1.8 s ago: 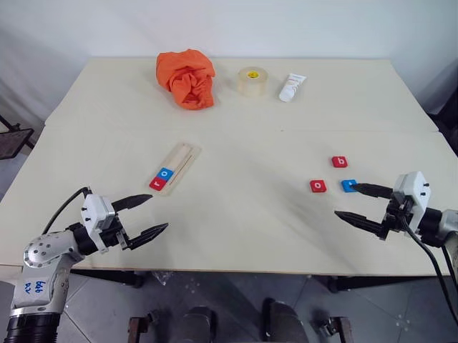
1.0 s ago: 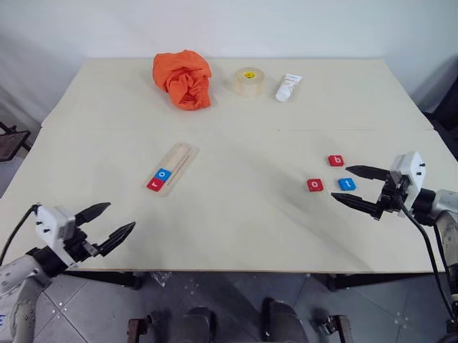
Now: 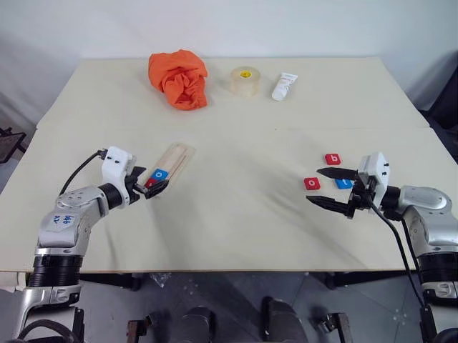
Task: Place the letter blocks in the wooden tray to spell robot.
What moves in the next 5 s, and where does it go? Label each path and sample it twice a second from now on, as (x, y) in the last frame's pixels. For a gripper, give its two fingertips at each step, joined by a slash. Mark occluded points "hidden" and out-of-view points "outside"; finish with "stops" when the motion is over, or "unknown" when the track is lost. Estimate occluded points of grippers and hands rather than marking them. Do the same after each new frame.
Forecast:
wooden tray: (170, 169) (170, 169) (175, 170) (206, 177) (255, 197) (267, 214) (268, 215) (269, 214) (269, 214) (266, 214) (264, 214)
red letter r block: (152, 184) (154, 184) (158, 185) (183, 189) (224, 200) (237, 211) (238, 212) (239, 211) (239, 211) (237, 211) (234, 211)
blue letter o block: (160, 175) (161, 175) (165, 176) (193, 181) (239, 197) (252, 211) (253, 212) (253, 212) (253, 212) (251, 211) (249, 211)
left gripper: (146, 169)/(169, 180) (152, 174)/(175, 184) (156, 176)/(177, 186) (184, 178)/(199, 194) (233, 187)/(237, 214) (247, 198)/(248, 228) (233, 178)/(237, 209) (209, 181)/(211, 213) (202, 185)/(203, 218) (206, 180)/(206, 213) (207, 188)/(206, 222)
right gripper: (316, 171)/(306, 197) (315, 172)/(304, 198) (316, 172)/(304, 197) (325, 176)/(313, 202) (344, 186)/(332, 214) (354, 189)/(340, 219) (361, 186)/(342, 210) (371, 180)/(346, 198) (380, 182)/(351, 195) (381, 173)/(350, 183) (359, 153)/(330, 160)

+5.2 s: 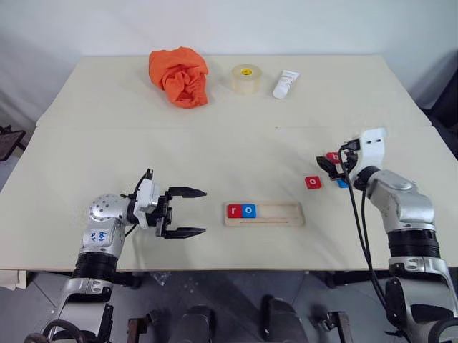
red letter b block: (333, 158) (329, 156) (330, 155) (324, 187) (321, 209) (322, 210) (323, 211) (307, 210) (285, 208) (264, 207) (264, 208)
left gripper: (207, 194)/(206, 229) (206, 194)/(207, 230) (205, 192)/(206, 227) (201, 187)/(201, 220) (203, 185)/(203, 218) (204, 188)/(204, 222) (205, 191)/(205, 226) (202, 194)/(202, 229) (198, 195)/(198, 230) (195, 195)/(195, 230) (195, 196)/(195, 231)
right gripper: (344, 152)/(316, 157) (342, 153)/(315, 156) (339, 154)/(323, 156) (333, 188)/(316, 190) (331, 206)/(314, 208) (327, 200)/(316, 215) (323, 193)/(318, 223) (305, 199)/(303, 223) (284, 199)/(283, 219) (263, 199)/(263, 214) (275, 192)/(273, 210)

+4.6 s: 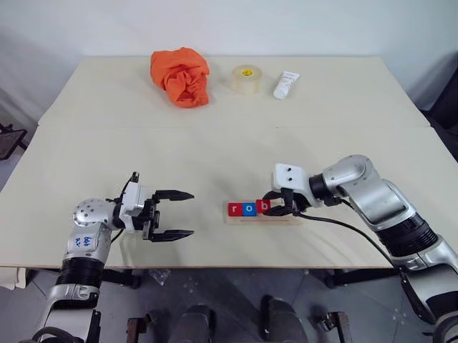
red letter o block: hidden hidden hidden (313, 182) (310, 180) (312, 181) (311, 181) (313, 182) (308, 181) (315, 190) (330, 210)
right gripper: (263, 198)/(263, 214) (278, 190)/(275, 210) (294, 182)/(287, 205) (318, 180)/(306, 205) (365, 197)/(346, 217) (367, 191)/(346, 211) (352, 181)/(329, 197) (323, 176)/(295, 181) (318, 178)/(299, 183) (325, 190)/(308, 194) (341, 211)/(320, 213)

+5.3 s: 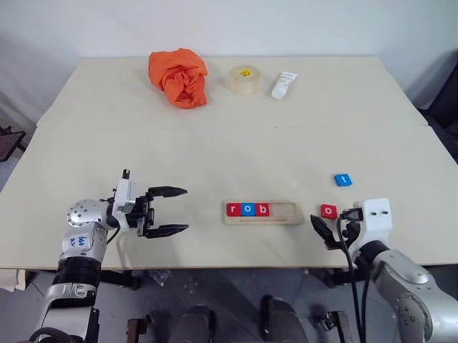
red letter o block: (328, 212) (327, 211) (329, 212) (308, 208) (288, 207) (278, 209) stops
left gripper: (188, 191)/(189, 226) (197, 191)/(198, 225) (198, 200)/(198, 236) (199, 198)/(199, 234) (200, 199)/(200, 236) (199, 201)/(200, 238) (199, 201)/(200, 237) (199, 199)/(200, 236) (200, 198)/(201, 235) (201, 198)/(202, 234) (202, 194)/(203, 230)
right gripper: (344, 212)/(311, 215) (338, 194)/(322, 220) (323, 205)/(319, 220) (301, 200)/(299, 214) (280, 200)/(279, 214) (270, 201)/(270, 215) (269, 201)/(268, 214) (269, 190)/(267, 214) (313, 177)/(302, 202) (379, 189)/(356, 207) (391, 184)/(364, 197)

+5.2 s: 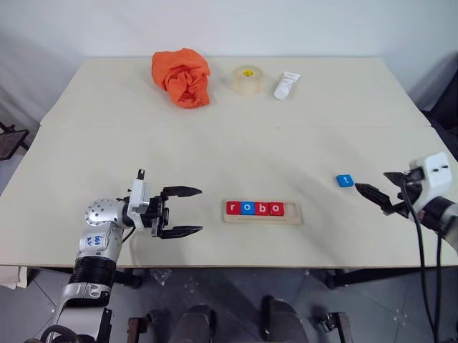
blue letter t block: (345, 181) (344, 180) (341, 178) (335, 192) (327, 215) (328, 217) (329, 217) (313, 212) (297, 207) (291, 205) (287, 207)
left gripper: (202, 191)/(203, 227) (201, 193)/(202, 229) (200, 195)/(201, 231) (199, 195)/(199, 232) (199, 193)/(199, 229) (200, 194)/(200, 230) (198, 199)/(199, 235) (198, 199)/(199, 235) (198, 199)/(199, 235) (195, 200)/(197, 237) (193, 199)/(196, 237)
right gripper: (384, 174)/(355, 184) (363, 175)/(341, 180) (350, 177)/(333, 179) (345, 191)/(327, 193) (340, 211)/(318, 216) (341, 207)/(321, 225) (327, 205)/(324, 234) (312, 202)/(309, 225) (296, 199)/(294, 216) (290, 197)/(288, 213) (285, 199)/(285, 214)

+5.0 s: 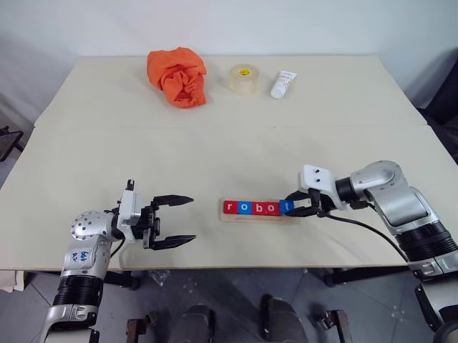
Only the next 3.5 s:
left gripper: (193, 199)/(196, 237) (194, 198)/(196, 235) (194, 197)/(197, 233) (194, 194)/(196, 229) (195, 195)/(198, 231) (195, 193)/(198, 228) (181, 186)/(188, 219) (164, 178)/(174, 209)
right gripper: (285, 199)/(285, 214) (281, 199)/(282, 218) (280, 196)/(281, 221) (289, 193)/(288, 215) (289, 209)/(289, 212) (291, 206)/(291, 209) (317, 197)/(316, 211) (349, 189)/(347, 219)

